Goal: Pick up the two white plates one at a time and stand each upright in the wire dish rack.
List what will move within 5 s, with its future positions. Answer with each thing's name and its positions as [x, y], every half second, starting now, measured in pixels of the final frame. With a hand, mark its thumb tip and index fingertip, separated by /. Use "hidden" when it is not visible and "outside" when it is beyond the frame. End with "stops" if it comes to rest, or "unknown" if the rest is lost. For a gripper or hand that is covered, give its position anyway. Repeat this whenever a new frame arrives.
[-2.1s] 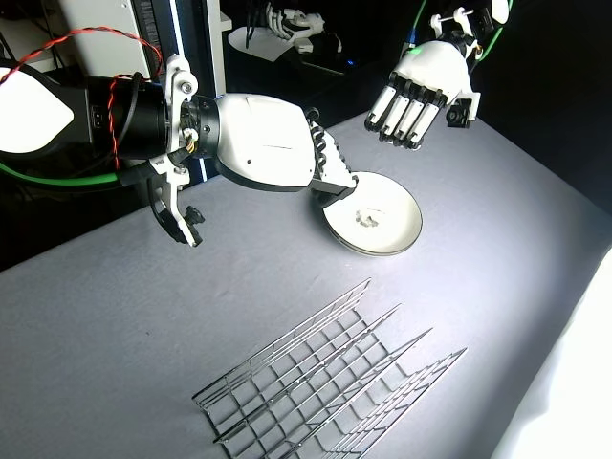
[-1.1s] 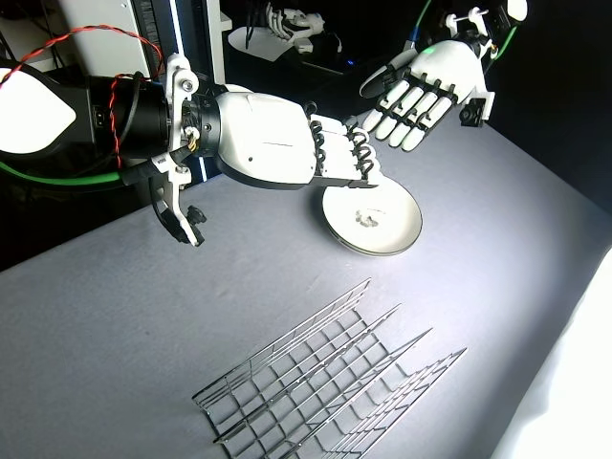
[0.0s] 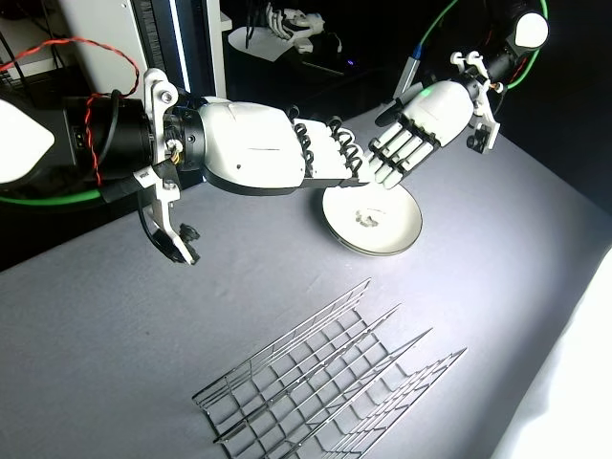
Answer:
white plate: [373, 212] [373, 212] [373, 212] [373, 212] [372, 212] [367, 215] [357, 219] stops
left robot hand: [274, 140]/[363, 161] [273, 168]/[360, 177] [287, 167]/[372, 177] [291, 170]/[378, 179] [292, 172]/[380, 179] [281, 187]/[378, 180] [263, 211]/[376, 179] [262, 237]/[362, 190] [261, 250]/[339, 208] [282, 248]/[352, 213] [300, 250]/[364, 216]
right robot hand: [377, 123]/[361, 173] [382, 139]/[365, 186] [390, 140]/[374, 189] [389, 142]/[376, 192] [387, 142]/[374, 194] [378, 148]/[364, 200] [366, 156]/[348, 209] [361, 160]/[342, 212] stops

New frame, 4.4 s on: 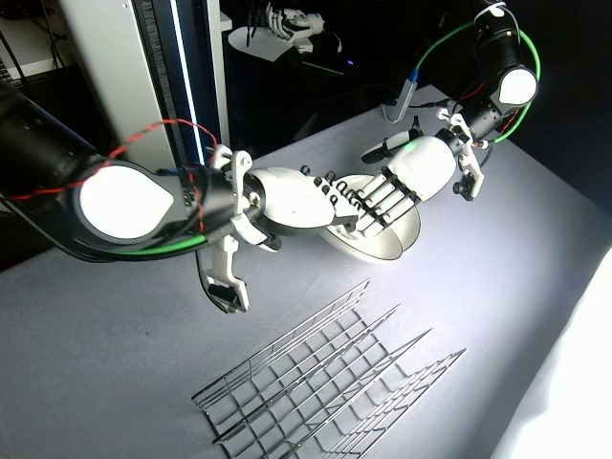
white plate: [354, 221] [354, 221] [354, 221] [353, 221] [353, 221] [353, 220] [361, 208] [375, 190] [406, 191] [408, 203] [405, 220]
left robot hand: [278, 248]/[350, 212] [296, 250]/[362, 216] [314, 251]/[374, 219] [322, 244]/[367, 217] [331, 237]/[361, 216] [337, 229]/[361, 212] [346, 210]/[377, 189] [359, 187]/[400, 165] [389, 170]/[434, 155] [390, 169]/[442, 164] [388, 184]/[446, 183]
right robot hand: [362, 160]/[343, 212] [363, 160]/[344, 212] [363, 161]/[345, 212] [369, 160]/[353, 214] [374, 160]/[361, 215] [393, 147]/[389, 202] [419, 120]/[427, 178] [436, 111]/[453, 168] [454, 95]/[470, 161] [449, 94]/[479, 160] [428, 104]/[457, 160]

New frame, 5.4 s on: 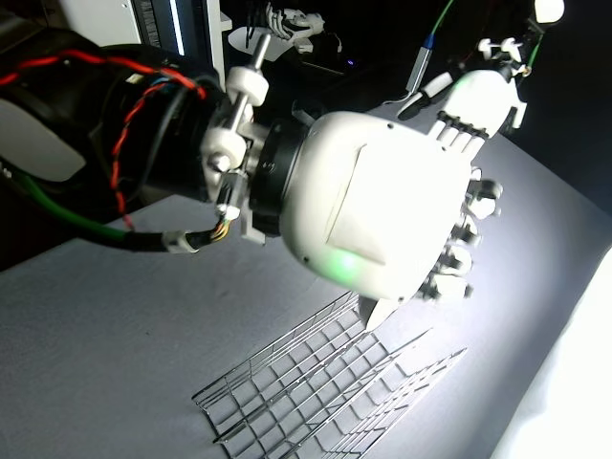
white plate: [406, 250] [396, 300] [361, 351] [323, 387] [310, 397] stops
white plate: hidden [371, 215] [371, 215] [371, 215] [371, 215] [371, 215] [371, 215] [372, 214] [379, 211] [385, 208] [385, 208]
left robot hand: [392, 214]/[453, 213] [380, 268]/[424, 272] [338, 326]/[372, 349] [300, 363]/[323, 394] [288, 371]/[311, 396] [329, 299]/[434, 372] [348, 231]/[481, 255] [318, 205]/[442, 180] [294, 213]/[396, 180] [295, 223]/[374, 186] [313, 232]/[385, 195]
right robot hand: [399, 118]/[419, 159] [382, 122]/[383, 177] [374, 127]/[374, 184] [370, 132]/[372, 187] [374, 136]/[375, 191] [375, 137]/[377, 193] [382, 142]/[383, 197] [385, 146]/[389, 203] [382, 150]/[390, 207] stops

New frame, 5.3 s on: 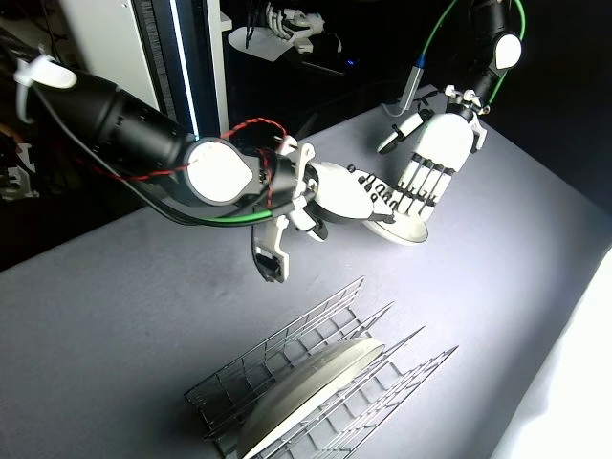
white plate: [385, 208] [385, 208] [386, 208] [388, 207] [389, 207] [384, 202] [383, 197] [402, 185] [415, 193] [403, 217] [378, 242]
left robot hand: [324, 237]/[392, 200] [341, 236]/[401, 201] [355, 232]/[406, 201] [364, 225]/[404, 200] [374, 217]/[402, 198] [370, 201]/[400, 185] [370, 184]/[403, 171] [387, 164]/[426, 154] [394, 165]/[437, 161] [383, 182]/[430, 183] [361, 205]/[408, 206]
right robot hand: [380, 152]/[390, 207] [380, 152]/[390, 207] [380, 152]/[390, 206] [381, 151]/[391, 205] [382, 150]/[392, 204] [399, 140]/[411, 194] [413, 131]/[428, 186] [418, 130]/[436, 186] stops

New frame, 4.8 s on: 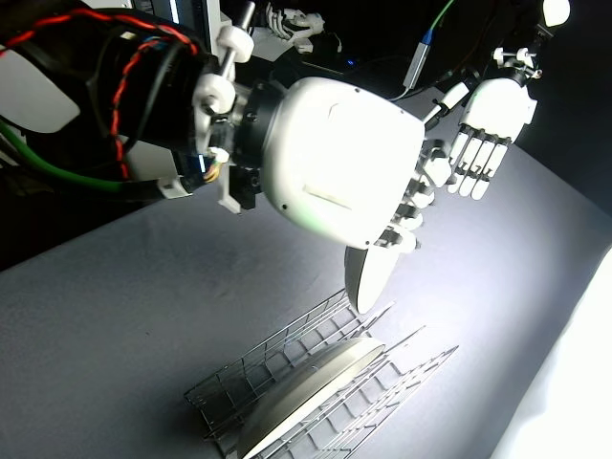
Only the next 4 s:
white plate: [310, 397] [310, 397] [310, 397] [309, 397] [307, 399] [300, 404] stops
white plate: [382, 236] [373, 251] [363, 274] [352, 295] [346, 305] [343, 309] stops
left robot hand: [364, 198]/[413, 200] [355, 214]/[400, 215] [349, 242]/[392, 243] [339, 268]/[380, 272] [333, 280]/[371, 283] [329, 280]/[377, 284] [331, 262]/[427, 274] [342, 215]/[473, 209] [306, 143]/[421, 123]
right robot hand: [419, 130]/[437, 186] [419, 130]/[437, 186] [417, 131]/[435, 188] [416, 132]/[433, 189] [415, 132]/[432, 188] [413, 132]/[429, 187] [413, 132]/[429, 187] [410, 128]/[423, 183] [401, 104]/[403, 159]

